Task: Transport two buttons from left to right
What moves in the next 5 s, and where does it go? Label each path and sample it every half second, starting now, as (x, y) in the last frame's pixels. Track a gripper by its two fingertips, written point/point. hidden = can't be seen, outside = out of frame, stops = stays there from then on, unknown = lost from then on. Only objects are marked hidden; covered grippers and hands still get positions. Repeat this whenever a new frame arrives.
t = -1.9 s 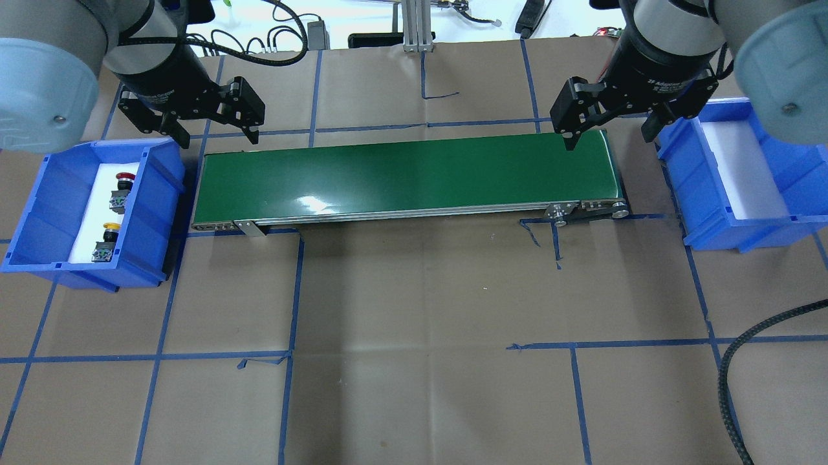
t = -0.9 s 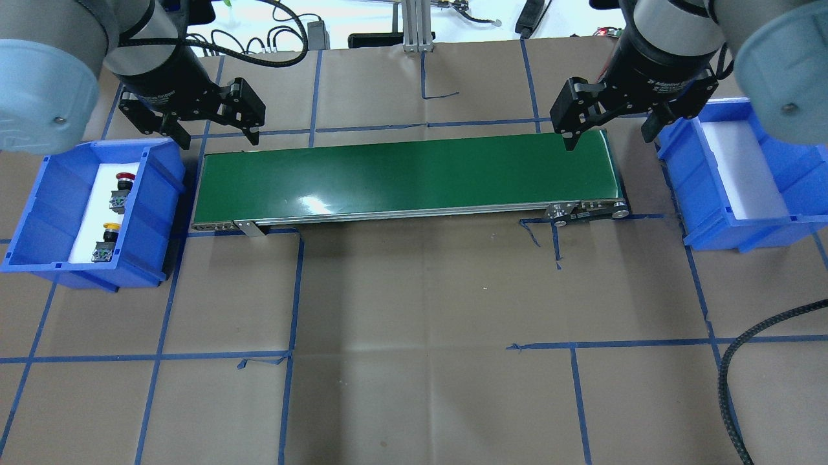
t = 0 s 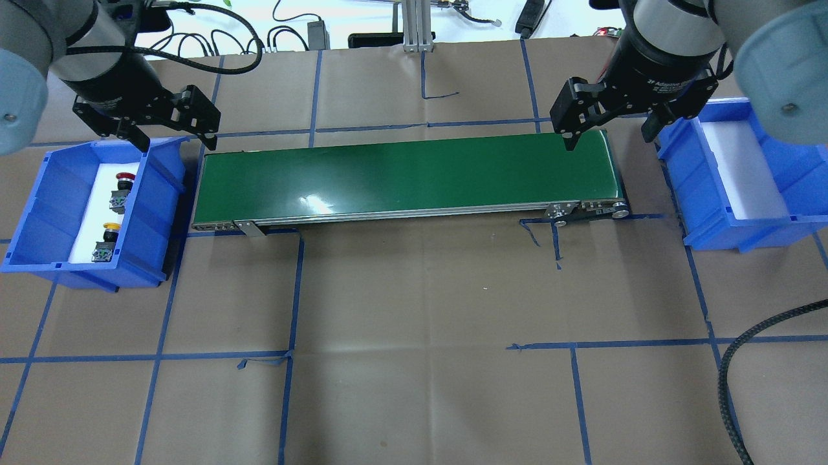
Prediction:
yellow push button: (107, 242) (107, 242) (107, 242) (107, 242) (107, 242) (107, 242) (107, 242) (107, 242) (107, 242) (103, 241) (71, 219)
robot's left gripper: (147, 145)/(209, 143) (63, 151)/(122, 152) (22, 159)/(77, 164) (22, 172)/(73, 177) (45, 193)/(94, 194) (65, 210)/(112, 210) (64, 223)/(111, 221) (80, 238)/(124, 236) (88, 242)/(124, 240) (101, 249)/(120, 247) (68, 227)/(88, 225)

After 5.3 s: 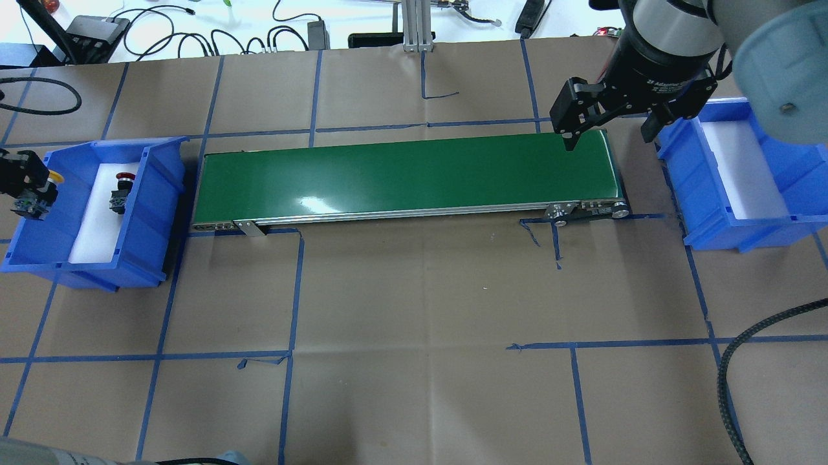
yellow push button: (39, 195) (87, 156) (182, 146) (245, 170) (260, 173) (275, 177) (289, 178) (300, 177) (312, 176) (324, 175) (336, 175)
robot's left gripper: (31, 199)/(52, 196) (77, 157)/(101, 154) (178, 151)/(201, 146) (239, 173)/(259, 168) (256, 184)/(275, 178) (234, 170)/(277, 159) (206, 139)/(257, 126) (156, 127)/(209, 120) (75, 145)/(125, 144) (54, 163)/(100, 164) (64, 177)/(109, 178)
robot's right gripper: (570, 144)/(641, 137) (570, 144)/(641, 137) (569, 145)/(640, 138) (569, 145)/(640, 138) (568, 146)/(639, 139) (568, 146)/(639, 139) (568, 146)/(639, 139) (568, 146)/(639, 139) (574, 143)/(644, 137) (577, 131)/(649, 124) (580, 117)/(653, 110)

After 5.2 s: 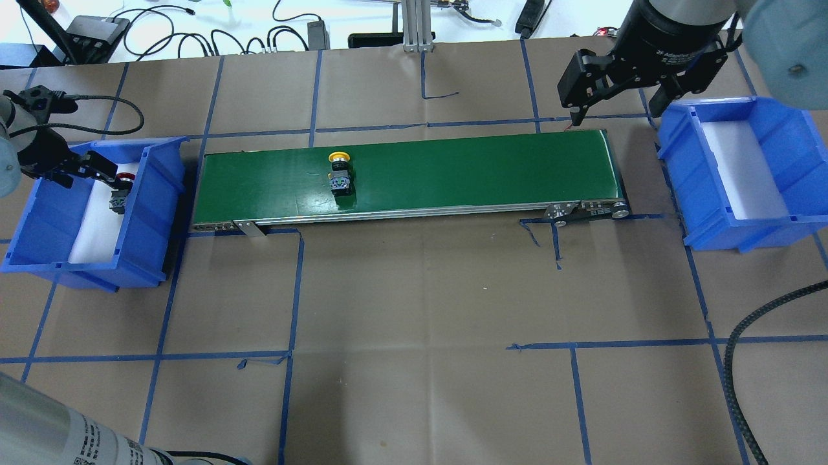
yellow push button: (340, 174) (352, 173) (363, 172) (374, 171) (385, 171) (397, 169) (408, 169) (419, 168) (430, 167) (441, 167) (453, 166)
red push button: (122, 192) (122, 192) (122, 192) (121, 192) (114, 186) (84, 179) (80, 174) (143, 158) (198, 162) (240, 171) (240, 171)
robot's left gripper: (68, 183)/(113, 183) (82, 190)/(125, 190) (93, 191)/(135, 191) (103, 190)/(133, 190) (107, 181)/(122, 181) (78, 173)/(94, 173) (62, 171)/(80, 170) (134, 152)/(152, 150) (211, 156)/(228, 154) (233, 166)/(249, 164) (232, 166)/(248, 165)
robot's right gripper: (577, 119)/(649, 112) (568, 124)/(636, 118) (558, 126)/(622, 121) (550, 121)/(610, 117) (535, 116)/(592, 113) (524, 120)/(578, 119) (524, 127)/(577, 126) (524, 131)/(576, 130) stops

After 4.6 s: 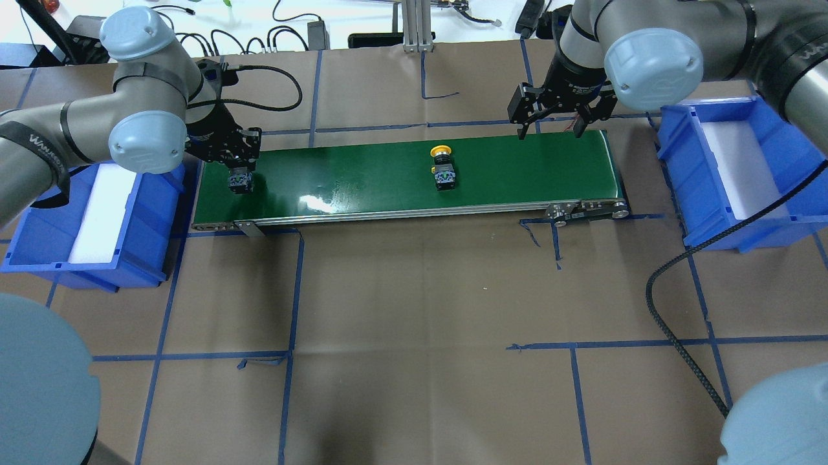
yellow push button: (442, 167) (455, 166) (466, 165) (476, 165) (489, 164) (500, 164) (512, 163) (524, 162) (537, 161) (550, 159) (598, 127)
red push button: (241, 172) (240, 171) (252, 172) (263, 172) (274, 172) (285, 170) (296, 170) (308, 169) (320, 169) (332, 168) (342, 167)
robot's left gripper: (234, 167)/(250, 165) (232, 166)/(248, 165) (214, 158)/(257, 155) (194, 153)/(246, 148) (192, 159)/(251, 155) (186, 165)/(248, 160) (185, 162)/(247, 157) stops
robot's right gripper: (523, 135)/(574, 134) (522, 133)/(573, 132) (519, 134)/(569, 133) (517, 141)/(565, 140) (517, 148)/(565, 147) (515, 151)/(563, 150) (514, 146)/(561, 147) (513, 151)/(560, 152) (515, 159)/(559, 160) (535, 163)/(562, 161) (568, 130)/(591, 128)

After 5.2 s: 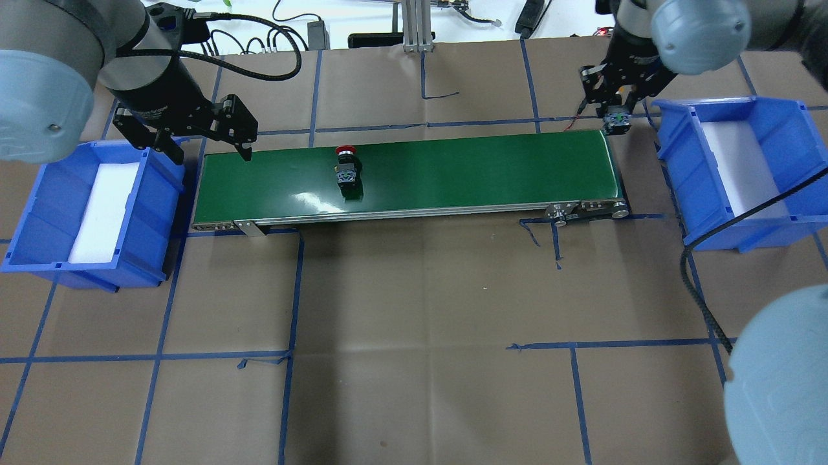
yellow push button: (616, 114) (730, 103) (772, 150) (787, 184) (768, 198) (752, 202) (742, 204) stops
red push button: (345, 167) (357, 167) (369, 166) (382, 165) (394, 164) (406, 163) (416, 163) (428, 162) (441, 161) (452, 160) (464, 160)
robot's right gripper: (602, 114)/(626, 112) (718, 105)/(746, 101) (782, 155)/(808, 151) (770, 187)/(793, 183) (751, 204)/(772, 201) (738, 215)/(758, 212) (724, 211)/(756, 208) (731, 198)/(772, 194) (741, 156)/(792, 148) (695, 110)/(754, 110) (614, 112)/(675, 114)

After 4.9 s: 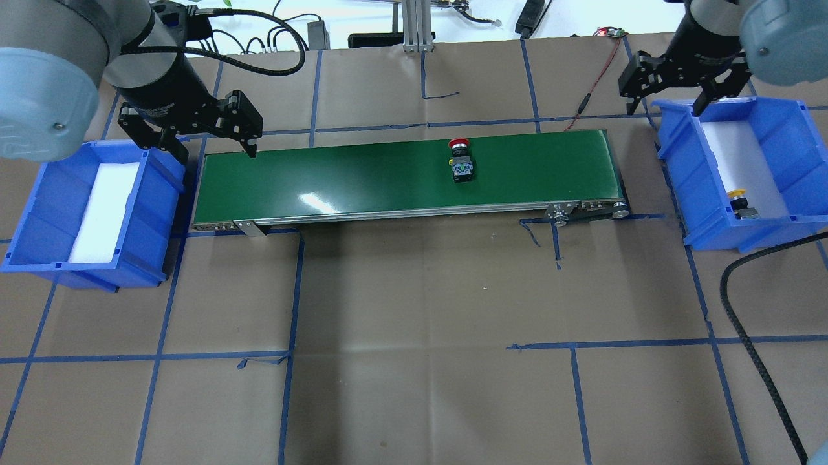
red push button: (461, 160) (473, 159) (485, 158) (496, 157) (508, 156) (520, 156) (540, 152) (575, 139) (651, 109) (750, 104) (762, 134)
robot's right gripper: (631, 110)/(692, 112) (582, 122)/(641, 125) (569, 132)/(627, 134) (537, 136)/(590, 133) (505, 140)/(552, 135) (502, 149)/(547, 145) (515, 157)/(554, 152) (549, 154)/(569, 151) (628, 110)/(652, 107) (741, 103)/(765, 100) (751, 140)/(773, 137)

